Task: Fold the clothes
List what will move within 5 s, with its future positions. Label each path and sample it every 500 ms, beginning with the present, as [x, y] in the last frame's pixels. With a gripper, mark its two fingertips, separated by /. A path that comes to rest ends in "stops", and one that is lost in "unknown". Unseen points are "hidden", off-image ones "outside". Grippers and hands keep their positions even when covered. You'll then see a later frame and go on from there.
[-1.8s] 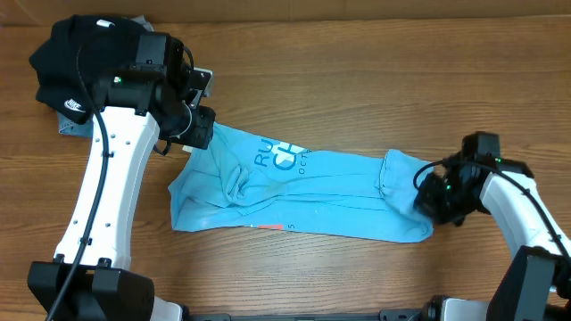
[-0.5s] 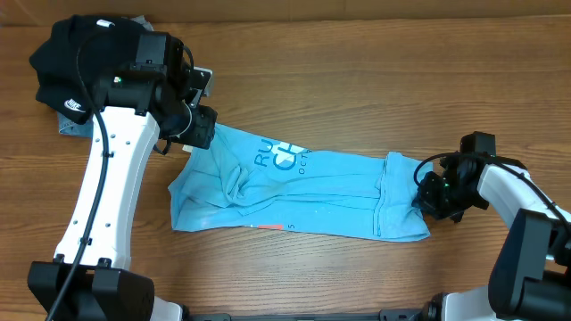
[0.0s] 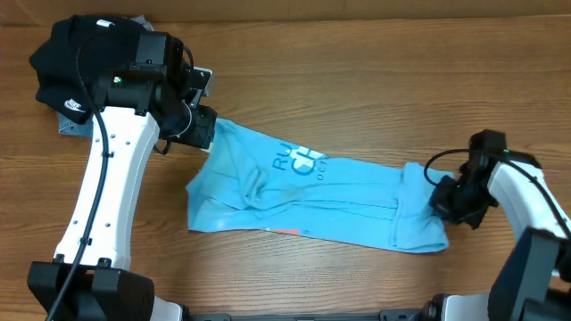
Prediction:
light blue printed T-shirt: [308, 193] [309, 189] [295, 189] [292, 189] [292, 189] [292, 189] [292, 189] [292, 189] [293, 190] [276, 182] [269, 179]
robot's left gripper: [188, 131]/[213, 136] [188, 131]/[213, 136] [188, 130]/[213, 136] [188, 129]/[213, 134] [185, 128]/[216, 135] [184, 128]/[217, 135] [197, 149]/[235, 157] [216, 170]/[249, 176] [237, 170]/[257, 173] [233, 189]/[233, 189] [250, 143]/[250, 143]
robot's right gripper: [438, 215]/[439, 215] [411, 185]/[412, 186] [372, 195]/[373, 195] [339, 196]/[347, 197] [367, 180]/[385, 184] [315, 220]/[320, 220] [351, 193]/[358, 195] [362, 194]/[369, 196] stops

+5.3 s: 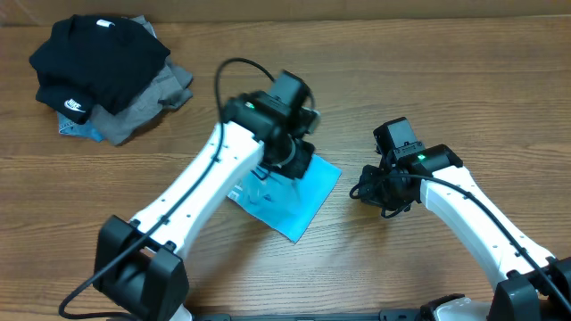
robot's left gripper: [295, 169]/[300, 170] [272, 170]/[302, 180] [260, 149]/[283, 155] [302, 159]/[304, 160] [322, 181]/[339, 191] [248, 140]/[279, 148] [273, 179]/[278, 180] [292, 226]/[295, 228] [272, 230]/[284, 236] [290, 210]/[290, 210] [290, 216]/[296, 218]
robot's right gripper: [363, 196]/[370, 198] [358, 195]/[376, 201] [358, 195]/[376, 201] [359, 197]/[378, 203] [376, 194]/[397, 202] [378, 196]/[399, 204] [378, 196]/[400, 205] [378, 196]/[400, 205] [378, 196]/[400, 204] [377, 193]/[399, 203] [376, 191]/[399, 201]

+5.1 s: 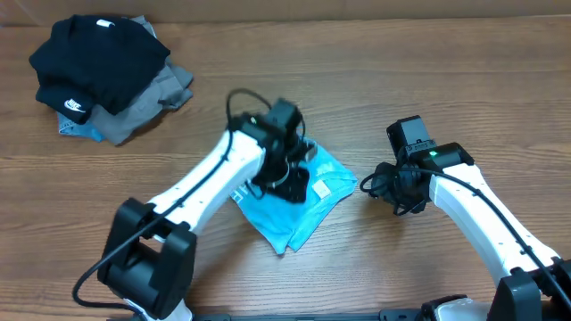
light blue printed T-shirt: [291, 190] [291, 190] [289, 190] [290, 192] [296, 200] [250, 115] [158, 61] [110, 61] stops
robot's left gripper: [289, 196]/[303, 201] [246, 150]/[276, 158] [258, 163]/[283, 171] [264, 174]/[284, 182] [299, 193]/[300, 194] [266, 119]/[268, 120] [109, 27]/[115, 26] [63, 86]/[92, 64] [79, 83]/[142, 95] [60, 159]/[144, 167] [62, 173]/[144, 177]
robot's right gripper: [373, 191]/[396, 200] [342, 188]/[360, 189] [339, 190]/[345, 190] [325, 202]/[326, 202] [326, 203]/[326, 203] [357, 177]/[358, 178] [363, 177]/[364, 177] [363, 179]/[366, 180] [381, 136]/[398, 134] [411, 168]/[461, 157] [411, 171]/[461, 163]

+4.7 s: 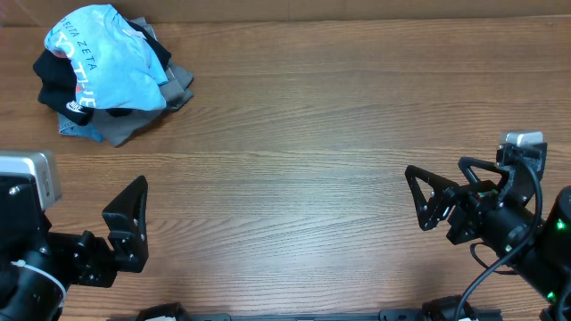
robot's left gripper: [61, 174]/[144, 180] [61, 173]/[143, 177] [62, 174]/[144, 177] [62, 174]/[144, 177] [62, 174]/[144, 177] [62, 174]/[144, 177] [51, 117]/[133, 122] [118, 169]/[179, 175] [151, 182]/[200, 189] [154, 186]/[202, 192] [154, 186]/[202, 192]
robot's right gripper: [409, 170]/[459, 161] [426, 145]/[482, 139] [403, 174]/[453, 164] [391, 185]/[436, 175] [388, 189]/[432, 179] stops

